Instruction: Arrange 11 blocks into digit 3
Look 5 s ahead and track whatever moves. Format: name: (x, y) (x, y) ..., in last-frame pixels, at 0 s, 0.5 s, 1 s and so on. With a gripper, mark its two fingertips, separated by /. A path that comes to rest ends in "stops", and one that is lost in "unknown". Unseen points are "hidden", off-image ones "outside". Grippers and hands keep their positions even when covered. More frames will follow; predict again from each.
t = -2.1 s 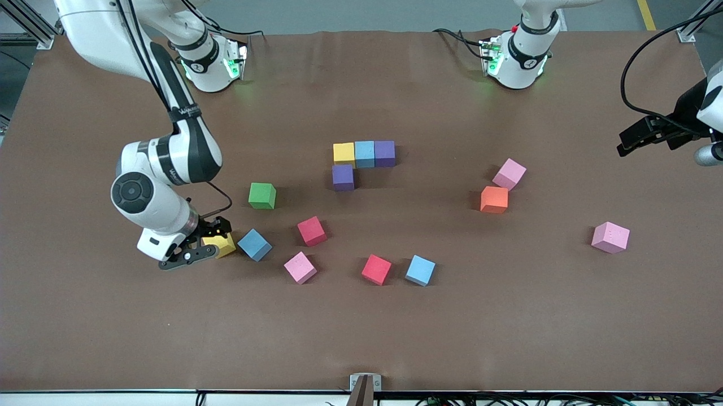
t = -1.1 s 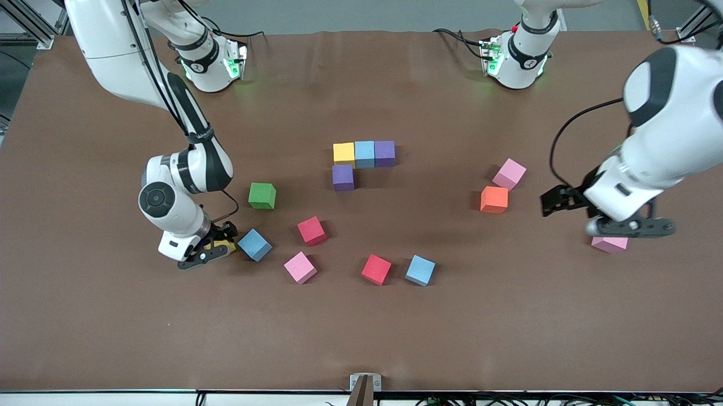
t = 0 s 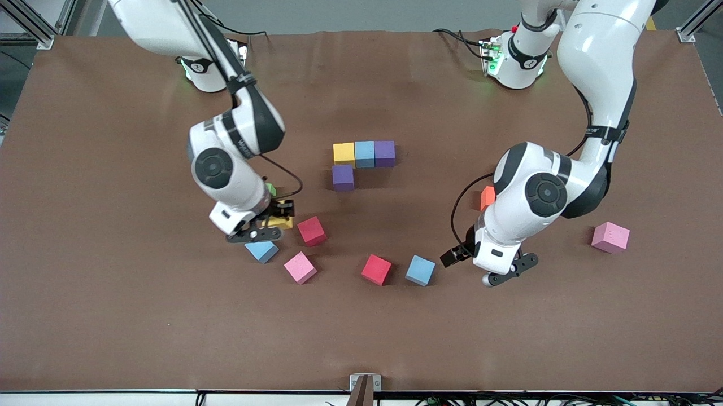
yellow cube: (280, 217) (317, 206) (336, 199) (341, 196) stops
blue cube: (420, 270) (420, 270) (420, 270) (420, 270) (420, 270) (419, 270) (419, 272) (422, 268) (419, 249) (422, 238) (423, 235)
robot's left gripper: (447, 263)/(476, 249) (440, 274)/(460, 251) (433, 272)/(446, 244) (427, 280)/(435, 251) (420, 287)/(428, 258) (421, 287)/(427, 265) (422, 288)/(424, 269) (431, 282)/(429, 262) (425, 253)/(421, 234) (431, 245)/(427, 226) (430, 245)/(427, 226)
robot's right gripper: (266, 220)/(286, 217) (306, 204)/(326, 204) (327, 202)/(346, 203) (330, 200)/(348, 201) (332, 198)/(350, 199) (333, 197)/(351, 197) (334, 196)/(352, 196) (333, 195)/(351, 195) (333, 194)/(351, 194) (334, 196)/(352, 195) (332, 200)/(351, 199)

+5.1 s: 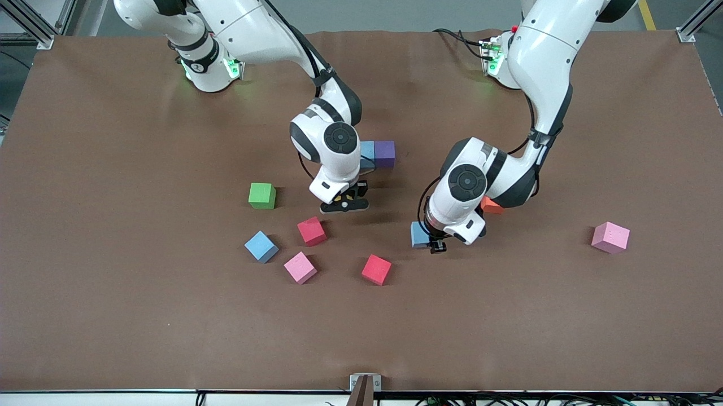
blue cube: (423, 235) (423, 235) (423, 235) (422, 235) (421, 235) (421, 236) (420, 235) (412, 228) (395, 214) (378, 202) (372, 197)
robot's left gripper: (430, 245)/(426, 226) (430, 246)/(427, 227) (430, 247)/(427, 227) (430, 246)/(426, 227) (429, 246)/(426, 227) (429, 247)/(425, 228) (428, 247)/(425, 227) (420, 240)/(416, 222) (401, 224)/(397, 206) (384, 212)/(381, 195) (377, 205)/(374, 188)
robot's right gripper: (333, 201)/(351, 199) (336, 198)/(354, 197) (335, 197)/(353, 196) (335, 196)/(353, 195) (336, 194)/(354, 194) (334, 194)/(355, 193) (330, 193)/(358, 192) (326, 197)/(356, 197) (298, 207)/(330, 210) (250, 228)/(281, 238) (238, 236)/(263, 253)

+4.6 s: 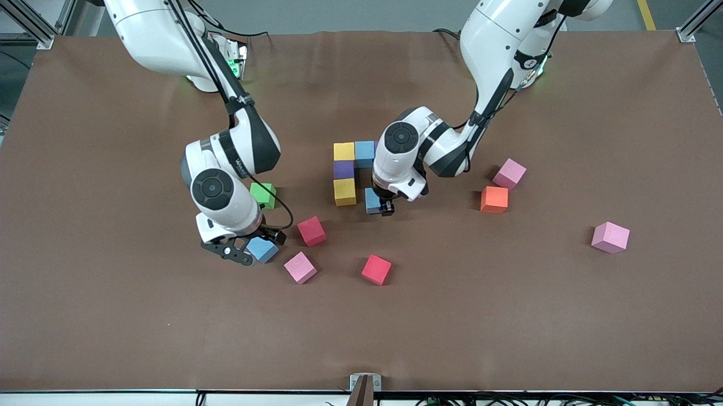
blue cube: (261, 247) (261, 247) (261, 247) (261, 247) (261, 247) (261, 247) (261, 247) (261, 247) (261, 247) (264, 246) (301, 229)
robot's left gripper: (382, 210)/(379, 193) (376, 204)/(373, 188) (375, 204)/(372, 188) (373, 202)/(370, 185) (372, 201)/(369, 185) (373, 203)/(369, 182) (372, 206)/(368, 180) (372, 202)/(368, 175) (391, 199)/(388, 169) (431, 232)/(433, 199) (415, 273)/(423, 242)
robot's right gripper: (246, 229)/(276, 241) (239, 237)/(264, 254) (245, 241)/(269, 259) (247, 243)/(269, 260) (254, 241)/(269, 253) (254, 242)/(269, 253) (254, 242)/(269, 253) (254, 242)/(269, 253) (254, 242)/(269, 253) (257, 240)/(272, 251) (294, 222)/(312, 230)

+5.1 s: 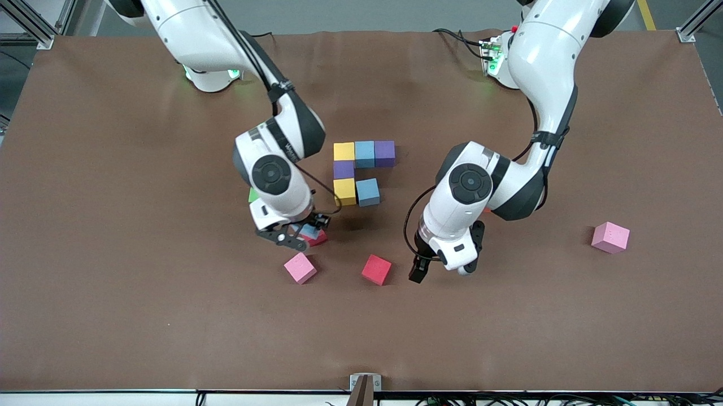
blue cube: (307, 227) (335, 216) (341, 215) (346, 213) stops
red cube: (376, 270) (376, 270) (376, 270) (376, 270) (374, 270) (375, 270) (375, 270) (375, 270) (375, 271) (386, 259) (406, 227)
robot's left gripper: (413, 277)/(422, 246) (399, 289)/(408, 260) (386, 287)/(393, 258) (383, 283)/(391, 255) (378, 284)/(386, 257) (377, 287)/(385, 259) (375, 288)/(383, 260) (371, 285)/(381, 259) (372, 284)/(378, 267) (381, 283)/(386, 265) (407, 239)/(407, 221)
robot's right gripper: (301, 219)/(320, 225) (325, 218)/(345, 217) (333, 217)/(352, 215) (336, 214)/(355, 212) (337, 213)/(356, 211) (338, 212)/(357, 210) (332, 212)/(361, 209) (335, 216)/(365, 212) (313, 221)/(345, 220) (261, 232)/(294, 237) (228, 237)/(259, 248)

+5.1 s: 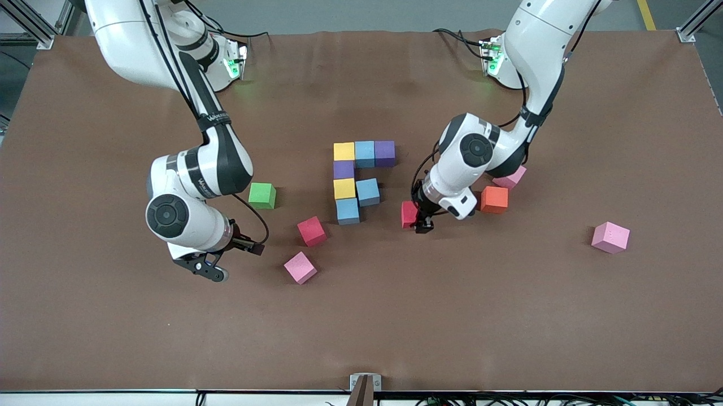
red cube: (412, 214) (405, 195) (401, 189) (398, 190) (393, 191) (391, 192) (388, 189) (387, 192) stops
red cube: (312, 231) (312, 231) (312, 231) (312, 231) (312, 231) (312, 231) (312, 231) (314, 232) (320, 232) (329, 230) (339, 228)
robot's left gripper: (413, 227)/(411, 210) (407, 204)/(402, 188) (403, 200)/(398, 184) (399, 200)/(394, 184) (395, 201)/(390, 185) (392, 204)/(388, 188) (389, 201)/(386, 186) (388, 202)/(385, 186) (387, 205)/(384, 190) (387, 209)/(384, 185) (386, 213)/(382, 187)
robot's right gripper: (227, 235)/(256, 248) (237, 238)/(263, 257) (270, 232)/(291, 254) (293, 222)/(311, 245) (297, 217)/(313, 242) (301, 219)/(314, 239) (305, 223)/(314, 237) (307, 226)/(318, 238) (313, 229)/(325, 242) (320, 225)/(336, 234) (331, 222)/(349, 223)

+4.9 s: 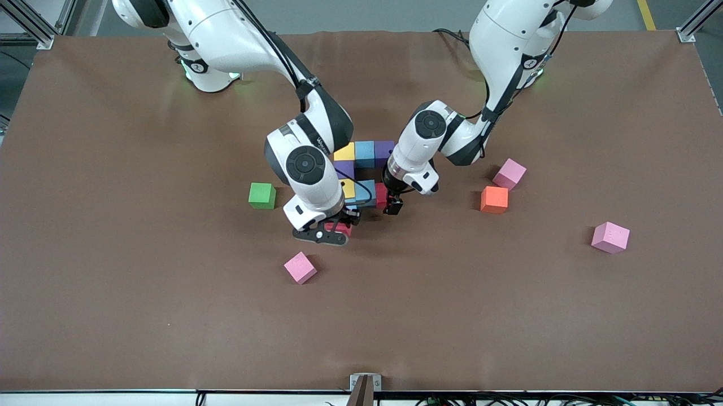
red cube: (338, 228) (345, 228) (351, 233) (351, 236) (350, 237) (351, 236) stops
orange cube: (494, 200) (494, 200) (494, 200) (494, 200) (494, 200) (494, 200) (494, 200) (494, 200) (494, 200) (493, 206) (484, 218)
robot's left gripper: (386, 212)/(382, 187) (399, 210)/(395, 182) (440, 220)/(438, 190) (495, 238)/(496, 206) (519, 235)/(517, 204) (510, 221)/(511, 192) (504, 214)/(507, 186) (500, 214)/(503, 186) (498, 213)/(501, 187) (496, 216)/(498, 198) (488, 230)/(490, 212)
robot's right gripper: (330, 222)/(348, 224) (336, 229)/(354, 228) (342, 237)/(360, 235) (339, 239)/(357, 237) (337, 240)/(355, 238) (339, 240)/(356, 237) (340, 237)/(357, 235) stops

